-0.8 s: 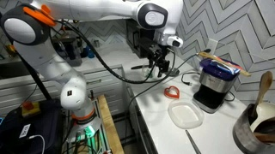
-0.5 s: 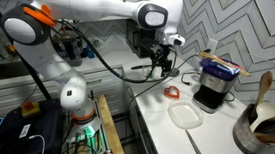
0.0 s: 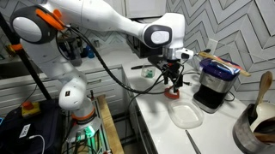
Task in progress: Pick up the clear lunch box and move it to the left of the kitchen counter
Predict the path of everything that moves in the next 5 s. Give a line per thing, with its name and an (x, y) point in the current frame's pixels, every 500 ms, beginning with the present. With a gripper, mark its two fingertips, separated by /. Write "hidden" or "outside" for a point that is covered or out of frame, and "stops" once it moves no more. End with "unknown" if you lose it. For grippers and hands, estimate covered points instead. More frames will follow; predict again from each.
clear plastic lunch box: (186, 114) (186, 114) (186, 114) (187, 113) (186, 114) (183, 116) (183, 116) (182, 117) (178, 112) (169, 93) (165, 80)
gripper: (175, 92)/(166, 85) (172, 101)/(165, 93) (175, 104)/(167, 95) (173, 110)/(165, 103) (171, 107)/(168, 105) (179, 102)/(171, 98) (178, 104)/(169, 100) (173, 105)/(171, 104) (172, 100)/(171, 100) (162, 82)/(162, 82) (155, 72)/(154, 72)

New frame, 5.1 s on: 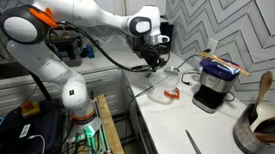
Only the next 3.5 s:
clear plastic lunch box: (165, 79) (165, 64) (172, 54) (179, 53) (178, 55) (179, 57) (180, 59) (181, 60)
gripper: (155, 72)/(154, 72) (154, 61)/(153, 61) (161, 53)/(160, 54) (169, 53)/(168, 53) (170, 52)/(169, 52) (170, 55)/(169, 56) (172, 60)/(171, 60) (176, 52)/(171, 54)

